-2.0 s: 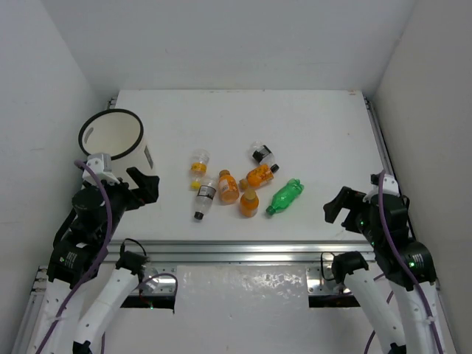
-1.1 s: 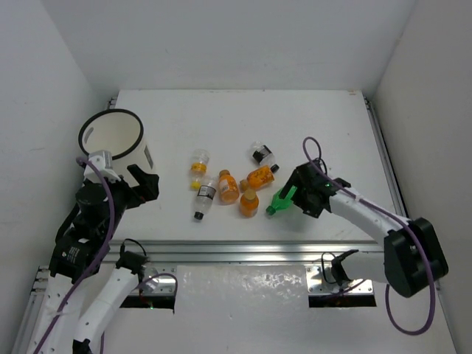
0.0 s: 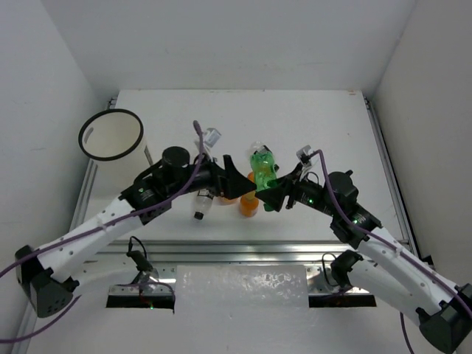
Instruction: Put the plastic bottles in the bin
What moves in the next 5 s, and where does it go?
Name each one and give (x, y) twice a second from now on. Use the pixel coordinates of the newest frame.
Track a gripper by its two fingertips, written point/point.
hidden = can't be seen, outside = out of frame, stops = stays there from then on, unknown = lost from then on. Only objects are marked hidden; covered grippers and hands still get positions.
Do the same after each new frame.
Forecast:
green bottle: (264, 176) (230, 169) (135, 136) (102, 136) (118, 152) stops
orange juice bottle: (249, 202) (249, 202) (249, 202) (249, 202) (246, 201) (247, 196) (245, 197) (241, 202) (214, 136) hidden (130, 148)
robot's left gripper: (239, 179)/(255, 185) (257, 169)/(266, 171) (121, 107)/(133, 95) (75, 133)/(94, 112) (114, 123)/(140, 107) (208, 170)/(227, 181) (233, 194)/(240, 212) (241, 207)/(242, 210) (207, 143)/(218, 145) (80, 126)/(90, 115) (85, 141)/(106, 119)
robot's right gripper: (257, 193)/(265, 185) (251, 197)/(259, 187) (269, 187)/(291, 179) (255, 202)/(276, 191) (242, 201)/(250, 196) (249, 184)/(258, 179) (248, 205)/(252, 199) (243, 197)/(246, 191) (255, 168)/(273, 161) (267, 167)/(291, 167) (255, 167)/(278, 173)

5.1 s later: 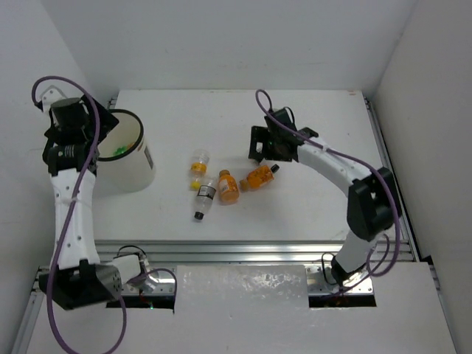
clear bottle with black label: (264, 156) (268, 156) (265, 148) (259, 148) (202, 141) (92, 116) (109, 155) hidden hidden hidden hidden
orange juice bottle: (257, 178) (257, 178) (257, 178) (257, 178) (257, 178) (257, 178) (256, 177) (258, 177) (263, 179) (256, 171) (197, 138)
robot's left gripper: (87, 139)/(109, 117) (115, 135)/(142, 123) (196, 128)/(213, 130) (250, 141)/(261, 152) (247, 135)/(256, 137) (70, 107)/(81, 93) (80, 134)/(101, 111) (126, 141)/(151, 126) (225, 164)/(244, 168) (266, 181)/(273, 184) (142, 107)/(156, 97)
robot's right gripper: (251, 156)/(275, 158) (261, 158)/(275, 153) (269, 145)/(276, 144) (256, 160)/(259, 156) (256, 164)/(267, 152) (268, 164)/(290, 167) (250, 172)/(272, 183) (252, 174)/(263, 181) (255, 187)/(266, 178) (256, 193)/(264, 179) (265, 176)/(288, 166)

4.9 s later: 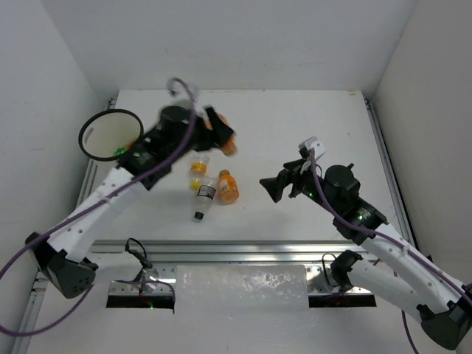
orange juice bottle: (222, 134) (138, 146) (109, 154) stops
orange juice bottle: (228, 187) (228, 187) (229, 186) (249, 191) (257, 189) (260, 205) (271, 222) (279, 228) (278, 231) (273, 225) (260, 213)
robot's left gripper: (216, 134)/(231, 131) (72, 122)/(85, 107) (85, 133)/(109, 113) (186, 149)/(210, 146) (251, 179)/(264, 187) (256, 179)/(273, 185) (218, 164)/(244, 162) (149, 162)/(177, 153) (163, 180)/(192, 179) (166, 180)/(194, 179) (243, 194)/(256, 202)
robot's right gripper: (261, 180)/(282, 165) (255, 188)/(277, 178) (223, 181)/(242, 175) (243, 196)/(253, 192) (257, 192)/(264, 184) (259, 192)/(266, 183) (254, 197)/(268, 187) (260, 207)/(279, 192) (275, 232)/(292, 215) (274, 233)/(280, 227) (250, 221)/(253, 210)

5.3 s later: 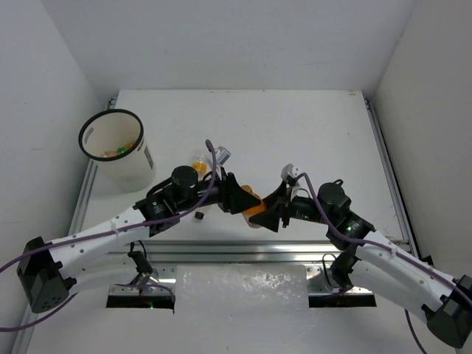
orange juice bottle: (253, 207) (169, 154) (111, 135) (107, 148) hidden hidden hidden (106, 147) stops
clear bottle with black label: (205, 197) (205, 197) (205, 197) (186, 193) (166, 190) (194, 199) (201, 200) (208, 202) (225, 206) (232, 197) (155, 142)
clear bottle with yellow cap: (198, 167) (198, 167) (198, 167) (191, 162) (183, 151) (191, 145) stops
robot's left gripper: (254, 197)/(260, 202) (187, 131)/(199, 127) (79, 131)/(100, 111) (86, 145)/(109, 124) (109, 153)/(135, 137) (116, 159)/(142, 146) (123, 169)/(148, 157) (124, 169)/(149, 157) (181, 173)/(200, 172) (233, 195)/(243, 201) (170, 125)/(184, 119)
robot's right gripper: (249, 218)/(253, 207) (264, 197)/(283, 186) (246, 199)/(266, 191) (183, 191)/(208, 190) (205, 200)/(228, 200) (207, 199)/(232, 197) (211, 198)/(235, 197) (197, 199)/(221, 199) (220, 215)/(231, 209) (225, 209)/(232, 196) (241, 202)/(261, 185)

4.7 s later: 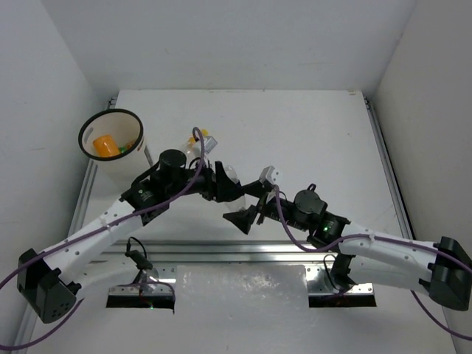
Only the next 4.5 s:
clear bottle with black label: (233, 191) (122, 120) hidden (122, 135) stops
clear bottle with yellow cap: (193, 145) (193, 145) (193, 145) (194, 145) (192, 147) (166, 143) (111, 127) (105, 132) (112, 138) (111, 137)
robot's left gripper: (235, 187)/(243, 190) (91, 119)/(103, 108) (91, 106)/(119, 91) (176, 103)/(203, 104) (180, 139)/(202, 142) (193, 144)/(203, 145) (77, 106)/(88, 97) (91, 132)/(114, 114) (113, 157)/(143, 147) (115, 185)/(143, 179)
robot's right gripper: (224, 214)/(237, 190) (251, 204)/(273, 190) (257, 211)/(279, 197) (261, 213)/(283, 199) (261, 222)/(281, 207) (262, 219)/(283, 204) (262, 219)/(283, 205) (262, 220)/(283, 206) (296, 192)/(325, 184) (334, 195)/(366, 190)

